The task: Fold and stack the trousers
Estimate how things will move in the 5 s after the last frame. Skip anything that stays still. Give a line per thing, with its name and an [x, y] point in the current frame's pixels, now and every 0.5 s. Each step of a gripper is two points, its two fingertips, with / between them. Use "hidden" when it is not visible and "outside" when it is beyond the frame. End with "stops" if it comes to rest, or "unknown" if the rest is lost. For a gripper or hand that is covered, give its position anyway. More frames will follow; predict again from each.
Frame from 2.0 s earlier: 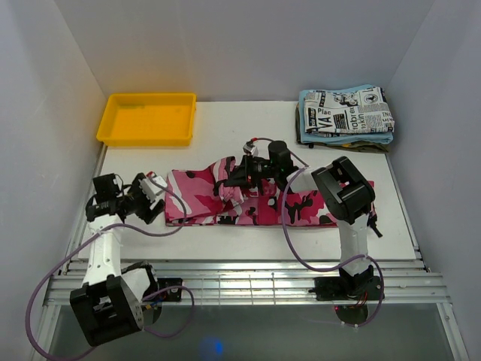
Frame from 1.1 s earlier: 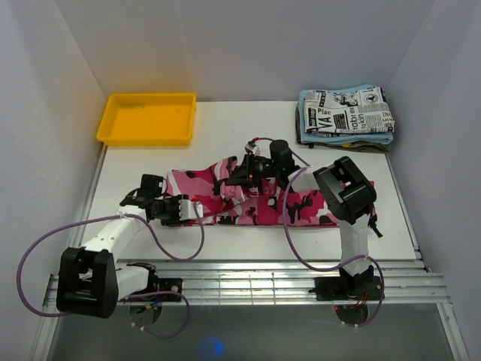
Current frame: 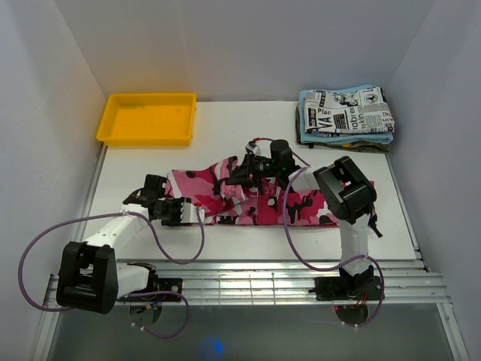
pink camouflage trousers: [266, 198] [266, 198] [266, 199] [266, 200] [266, 200] [266, 200] [266, 200] [266, 200] [263, 199] [255, 196] [244, 191]
robot's left gripper: [183, 210]/[182, 220] [180, 212]/[180, 212] [176, 223]/[176, 223] [176, 221]/[176, 221] [176, 215]/[177, 225] [176, 185]/[187, 198] [151, 199]/[160, 191] [163, 206]/[165, 197] [169, 203]/[169, 203] [157, 198]/[157, 198] [149, 175]/[149, 175]
robot's right gripper: [225, 183]/[226, 183] [226, 183]/[227, 184] [235, 196]/[236, 196] [244, 203]/[245, 203] [244, 201]/[252, 202] [249, 192]/[264, 192] [241, 193]/[244, 192] [245, 210]/[248, 209] [246, 203]/[249, 202] [252, 198]/[254, 197] [234, 200]/[236, 199]

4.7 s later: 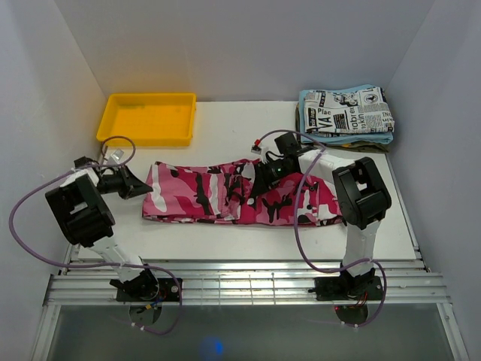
pink camouflage trousers: [250, 194] [239, 189] [235, 184] [241, 184] [253, 187] [256, 188] [259, 190] [267, 195] [272, 191] stops
robot's left gripper: [152, 189]/[152, 189] [148, 168]/[148, 168] [161, 150]/[161, 150] [179, 139]/[179, 139] [214, 143]/[214, 143] [238, 152]/[238, 152] [262, 164]/[262, 164] [290, 175]/[290, 175] [311, 177]/[311, 177] [315, 192]/[315, 192] [303, 185]/[319, 180]
robot's right gripper: [250, 196]/[252, 195] [229, 198]/[230, 198] [223, 193]/[224, 192] [213, 197]/[213, 197] [241, 165]/[244, 164] [318, 187]/[332, 192] [318, 209]/[319, 209] [314, 207]/[314, 207] [314, 207]/[314, 207] [313, 205]/[317, 208] [332, 189]/[339, 193]

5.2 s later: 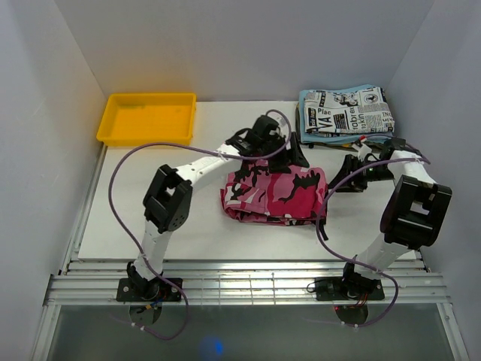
pink camouflage trousers: [274, 191] [275, 189] [278, 189] [280, 195] [280, 196] [280, 195] [280, 190] [282, 182] stops
robot's left gripper: [290, 171]/[307, 165] [218, 162]/[234, 159] [241, 178]/[243, 178] [242, 204]/[242, 204] [244, 169]/[247, 169] [250, 166]/[255, 162] [233, 151]/[239, 148] [256, 144]/[264, 167] [300, 202]/[301, 217] [294, 185]/[299, 205] [295, 186]/[299, 211]
robot's right gripper: [327, 187]/[334, 190] [315, 190]/[316, 190] [327, 198]/[327, 198] [326, 211]/[326, 211] [333, 184]/[343, 185] [306, 197]/[314, 200] [305, 178]/[312, 181] [331, 147]/[352, 139] [338, 187]/[354, 196] [328, 192]/[338, 203] [327, 196]/[327, 197]

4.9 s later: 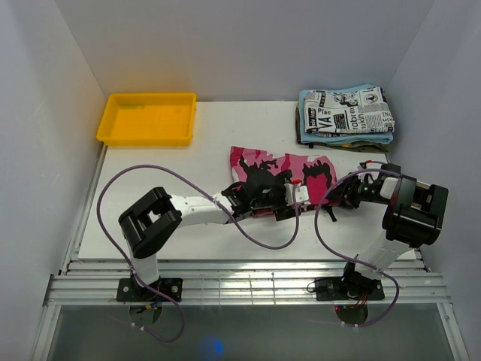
robot's left gripper: [294, 185]/[299, 210] [303, 194]/[305, 218] [306, 195]/[308, 209] [306, 196]/[307, 199] [308, 192]/[309, 194] [307, 191]/[308, 194] [307, 191]/[307, 193] [307, 191]/[307, 193] stops
robot's right gripper: [325, 196]/[328, 200] [326, 191]/[326, 192] [323, 194]/[324, 195] [320, 188]/[328, 203] [319, 196]/[327, 212] [313, 195]/[317, 211] [315, 185]/[319, 201] [317, 178]/[321, 191] [315, 187]/[320, 203] [316, 183]/[321, 199] [315, 188]/[318, 199]

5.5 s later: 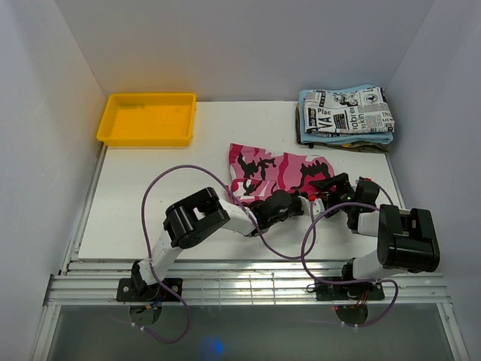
pink camouflage trousers: [280, 177] [278, 178] [279, 180] [279, 179] [278, 177] [279, 162] [304, 104] [331, 92] [342, 95] [346, 94] [351, 95]
robot's left gripper: [306, 194]/[307, 197] [306, 195]/[307, 197] [290, 175]/[296, 188] [221, 183]/[233, 180] [240, 197]/[250, 190] [245, 188]/[245, 188] [265, 119]/[265, 119] [301, 122]/[301, 122] [303, 116]/[303, 116] [306, 115]/[306, 115] [305, 113]/[308, 117]
robot's right gripper: [310, 182]/[313, 199] [309, 188]/[310, 194] [309, 185]/[310, 187] [312, 177]/[314, 179] [311, 176]/[313, 177] [310, 163]/[313, 164] [332, 97]/[336, 97] [371, 99]/[374, 100] [377, 103]/[379, 104] [380, 104]/[382, 105] [383, 108]/[385, 110]

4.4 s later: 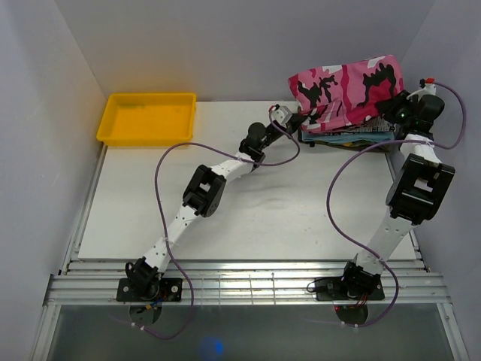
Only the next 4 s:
pink camouflage trousers: [346, 94] [350, 93] [357, 104] stops
robot's left gripper: [305, 115]/[305, 115] [308, 113]/[308, 113] [267, 122]/[283, 134] [244, 113]/[261, 120] [228, 160]/[244, 164] [221, 151]/[237, 155] [217, 154]/[232, 156] [209, 137]/[226, 136] [185, 163]/[203, 162]
robot's right gripper: [379, 104]/[382, 105] [383, 104]/[385, 105] [382, 122]/[389, 128] [387, 115]/[403, 127] [375, 100]/[381, 101] [324, 95]/[324, 95] [312, 102]/[325, 100] [315, 87]/[335, 81] [314, 167]/[332, 159]

